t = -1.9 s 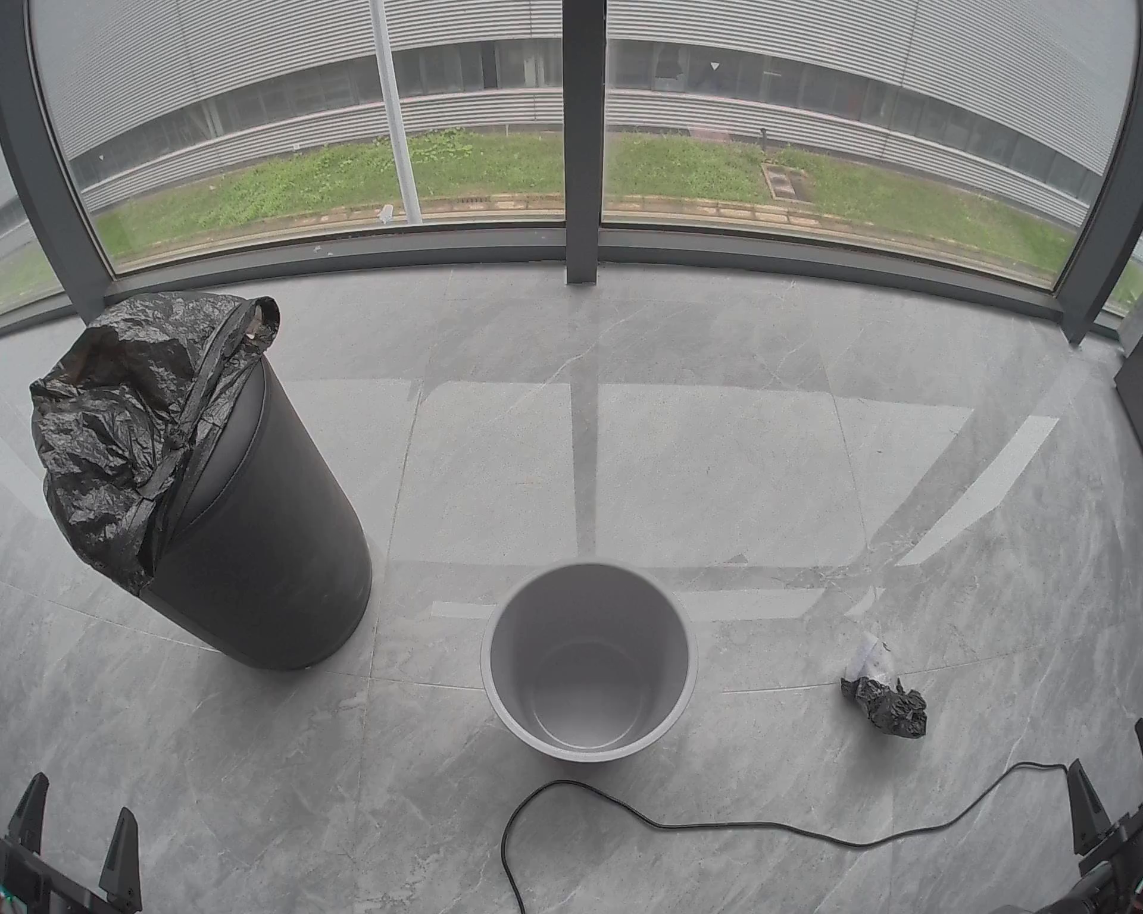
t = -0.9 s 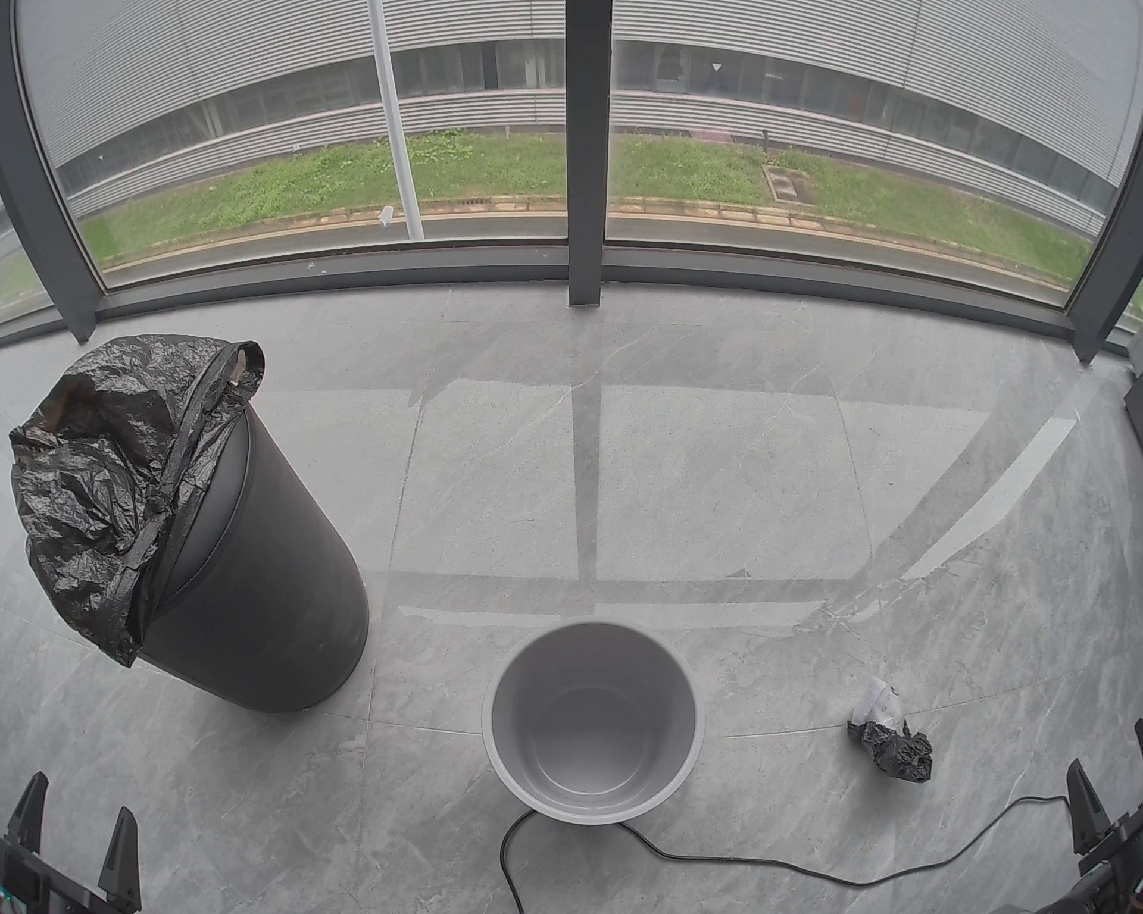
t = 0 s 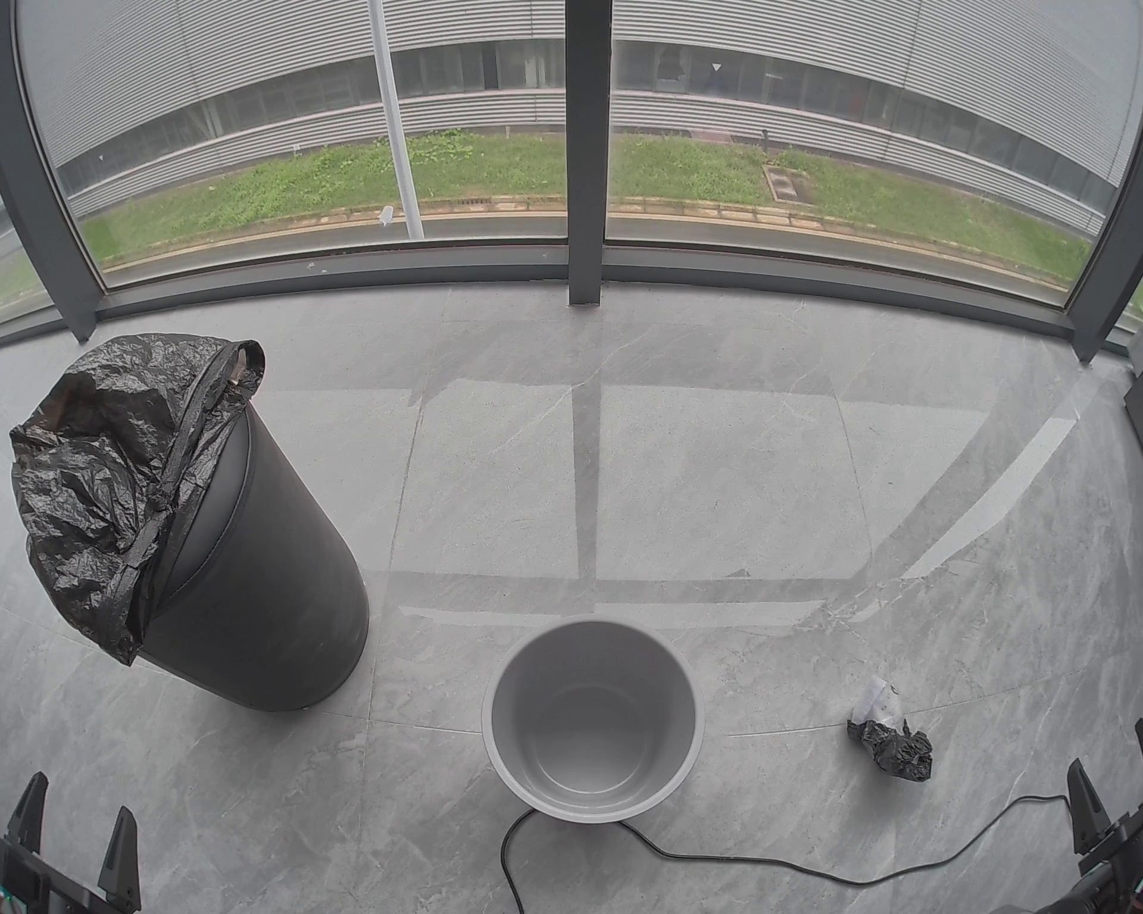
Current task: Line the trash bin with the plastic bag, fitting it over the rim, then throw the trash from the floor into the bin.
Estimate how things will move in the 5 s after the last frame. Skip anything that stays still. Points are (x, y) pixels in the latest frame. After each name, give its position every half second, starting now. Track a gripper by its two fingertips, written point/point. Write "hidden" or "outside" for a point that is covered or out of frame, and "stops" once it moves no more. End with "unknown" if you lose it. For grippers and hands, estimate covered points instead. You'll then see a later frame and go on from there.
black plastic bag: (125, 478) (141, 462) (150, 455) (152, 453) (152, 453) (153, 454) (168, 457) (220, 465) (272, 473) (278, 511) (274, 534)

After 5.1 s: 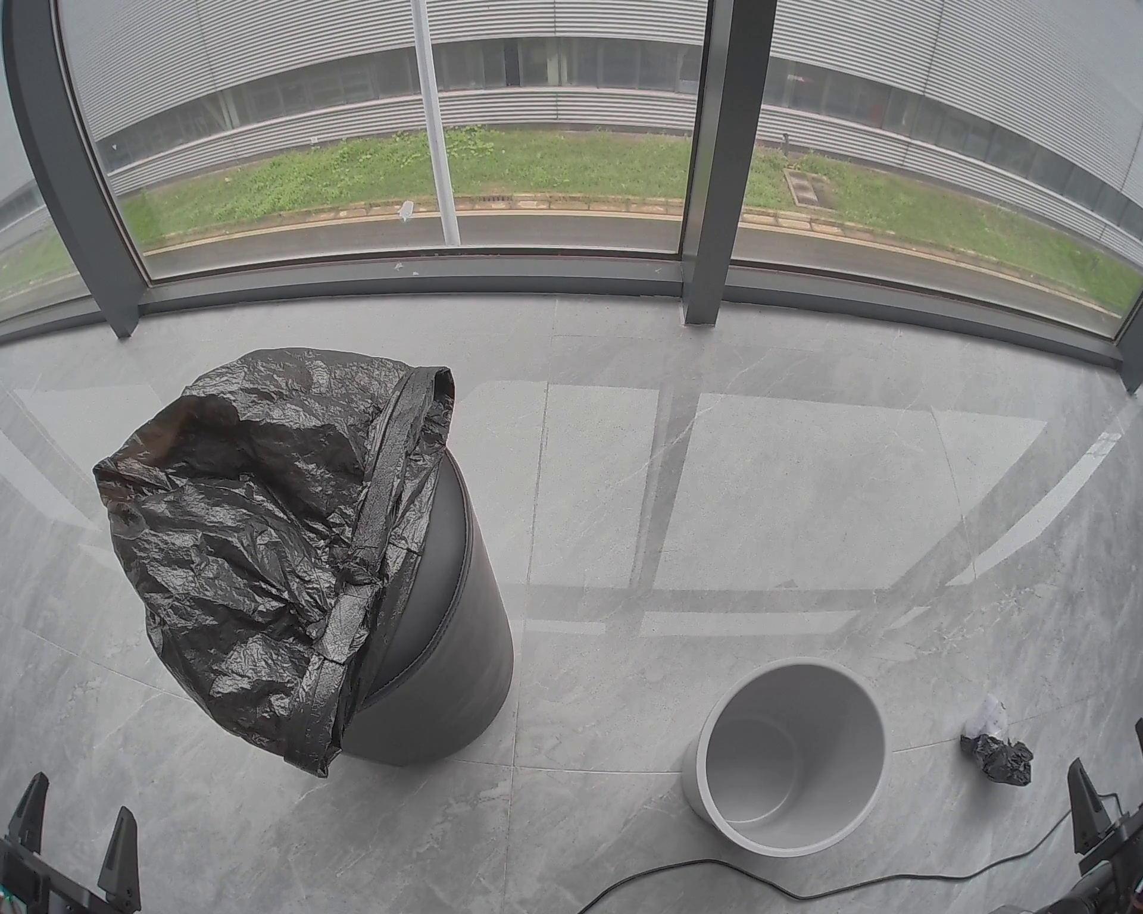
black plastic bag: (273, 537) (274, 534) (275, 531) (275, 529) (275, 526) (275, 524) (276, 523) (279, 521) (284, 514) (296, 485) (330, 433)
robot's left gripper: (47, 777)/(126, 812) (2, 734)/(69, 767) (126, 678)/(197, 753) (239, 641)/(334, 724) (269, 665)/(361, 749) (282, 641)/(376, 717) (276, 646)/(367, 719) (304, 661)/(338, 690) (312, 666)/(318, 671) (281, 612)/(286, 617) (279, 431)/(284, 436)

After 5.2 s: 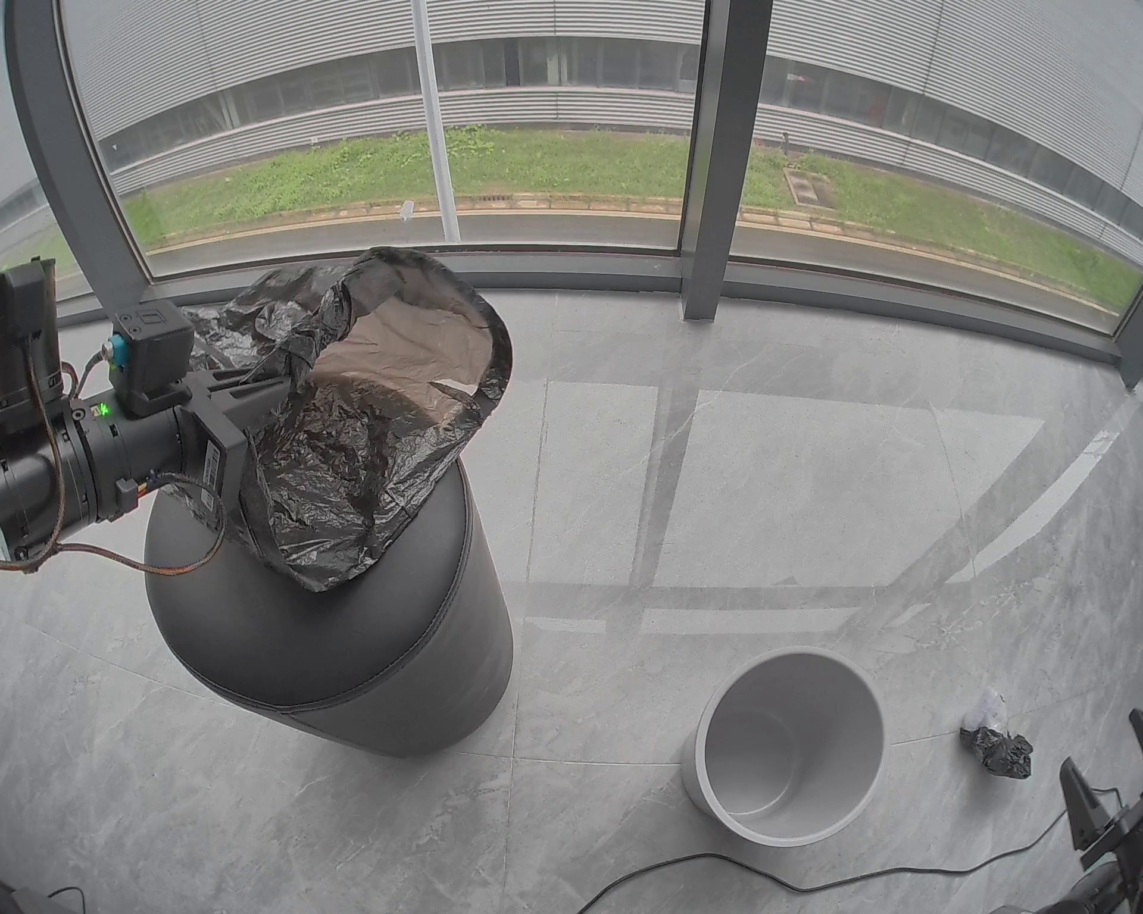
black plastic bag: (350, 407) (369, 410) (386, 411) (394, 394) (397, 382) (399, 381) (430, 391) (540, 437) (669, 509) (717, 564) (721, 605)
robot's left gripper: (281, 372)/(286, 378) (282, 340)/(288, 345) (290, 304)/(296, 308) (305, 247)/(311, 251) (302, 239)/(308, 243) (301, 230)/(307, 234) (304, 234)/(310, 237) (408, 274)/(414, 277) (562, 398)/(566, 401) (632, 474)/(636, 476) (639, 533)/(644, 536)
robot's right gripper: (1077, 757)/(1138, 711) (1083, 553)/(1134, 504) (770, 455)/(847, 400) (536, 506)/(617, 449) (530, 448)/(616, 409) (526, 428)/(603, 400) (575, 439)/(578, 438) (665, 456)/(669, 454) (795, 539)/(798, 536) (793, 577)/(796, 574) (803, 596)/(806, 592)

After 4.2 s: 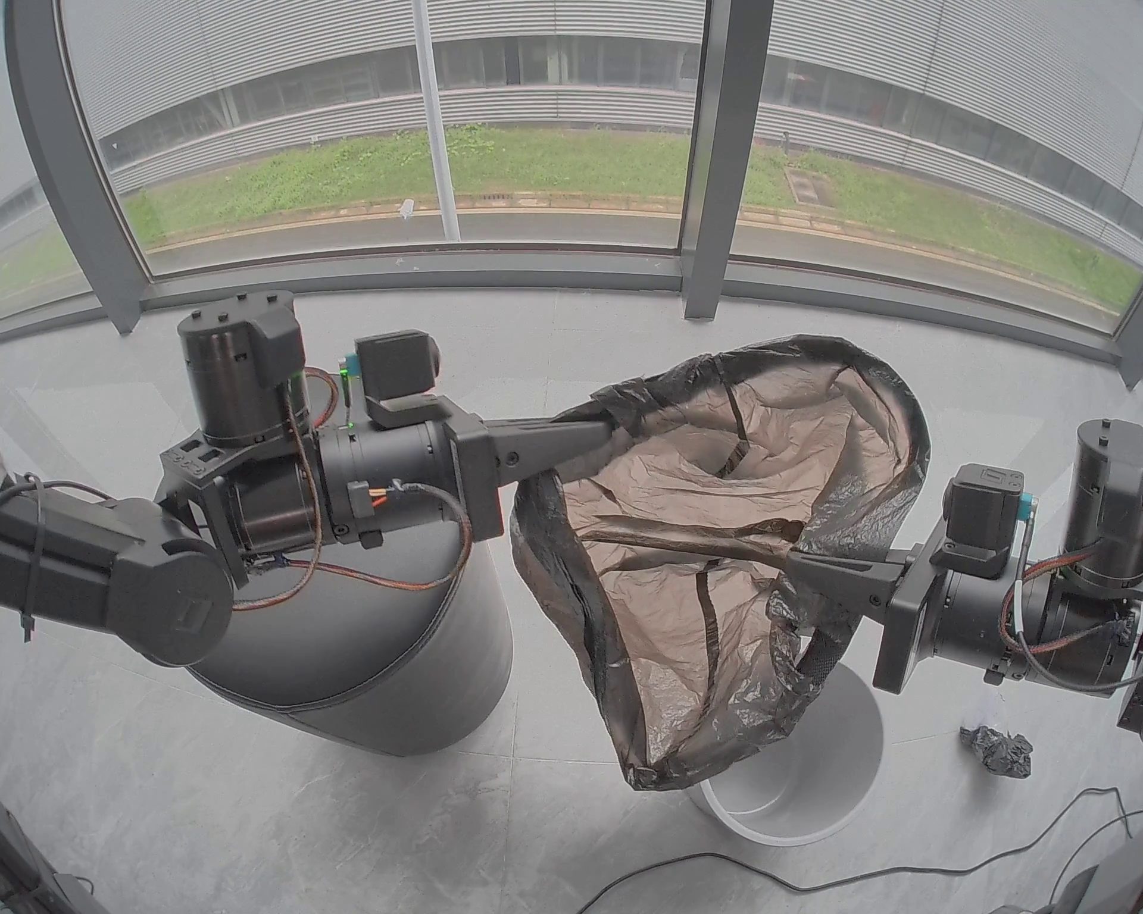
black plastic bag: (714, 539) (719, 580) (723, 621) (727, 653) (724, 676) (706, 682) (680, 669) (679, 667) (702, 652) (693, 644) (679, 644)
robot's left gripper: (605, 427)/(609, 429) (643, 495)/(647, 498) (629, 566)/(633, 569) (622, 615)/(626, 618) (620, 637)/(624, 640) (617, 624)/(620, 627) (590, 613)/(593, 615) (623, 559)/(626, 559) (700, 563)/(703, 563) (634, 550)/(637, 551) (632, 554)/(635, 555)
robot's right gripper: (799, 550)/(802, 547) (797, 592)/(800, 589) (804, 597)/(807, 594) (803, 602)/(806, 599) (813, 650)/(816, 647) (762, 680)/(765, 677) (710, 671)/(713, 669) (726, 693)/(728, 692) (790, 662)/(793, 661) (746, 657)/(749, 655) (706, 658)/(709, 657)

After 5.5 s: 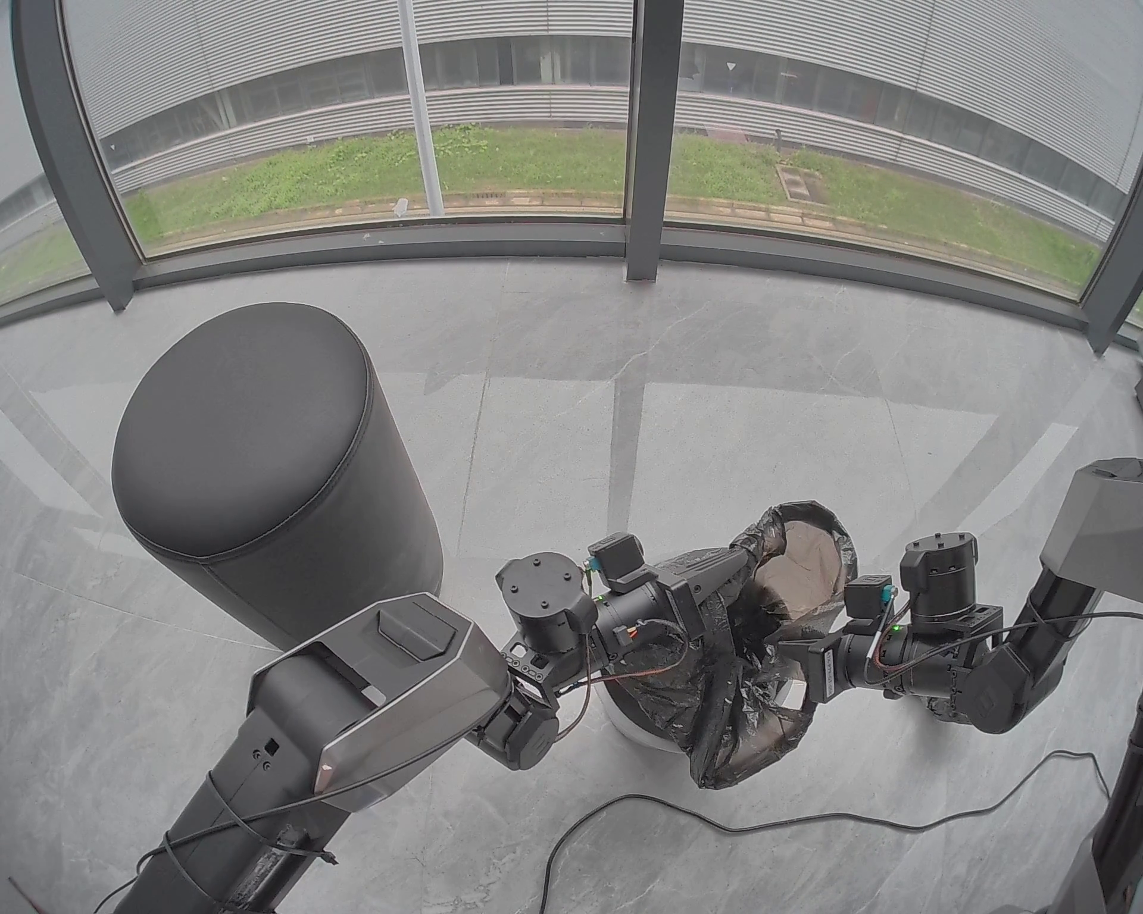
black plastic bag: (738, 643) (727, 651) (716, 659) (702, 663) (691, 662) (698, 666) (693, 668) stops
robot's left gripper: (741, 551)/(743, 552) (681, 559)/(684, 560) (623, 572)/(626, 573) (609, 582)/(612, 583) (583, 571)/(586, 573) (550, 572)/(602, 588) (552, 613)/(608, 638) (569, 657)/(629, 677) (587, 663)/(648, 659) (613, 668)/(633, 666) (617, 669)/(620, 668)
robot's right gripper: (783, 639)/(785, 638) (777, 638)/(780, 637) (770, 660)/(773, 658) (779, 661)/(782, 660) (767, 667)/(769, 665) (767, 673)/(770, 672) (757, 677)/(759, 675) (745, 682)/(748, 681) (743, 685)/(746, 684) stops

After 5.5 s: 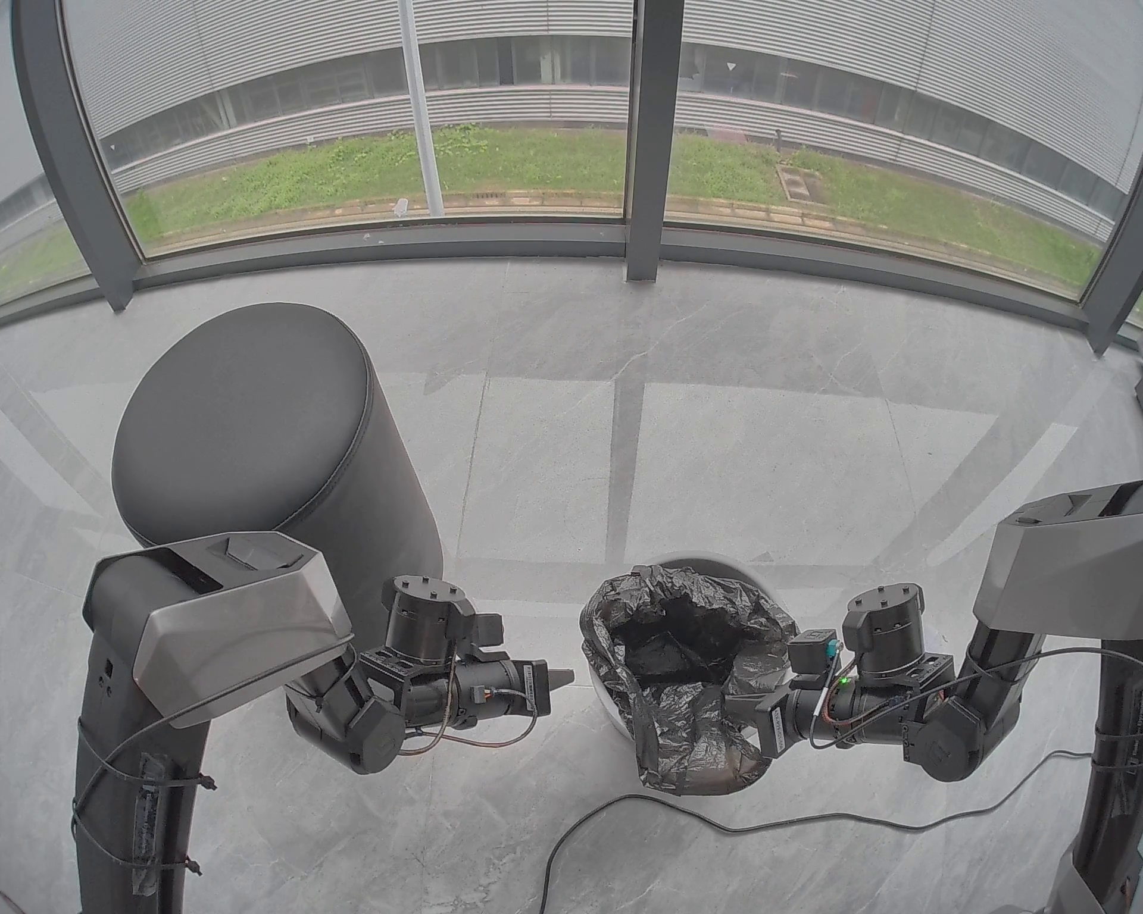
robot's left gripper: (571, 672)/(574, 672) (561, 665)/(623, 667) (598, 645)/(668, 632) (607, 655)/(682, 641) (648, 645)/(657, 644) (647, 666)/(652, 666) (607, 644)/(689, 643) (604, 649)/(684, 647) (620, 653)/(701, 651) (623, 660)/(698, 659) (652, 681)/(656, 681)
robot's right gripper: (730, 694)/(732, 692) (730, 697)/(733, 695) (730, 698)/(733, 697) (730, 699)/(733, 697) (728, 699)/(730, 697) (728, 704)/(730, 702) (720, 710)/(723, 708) stops

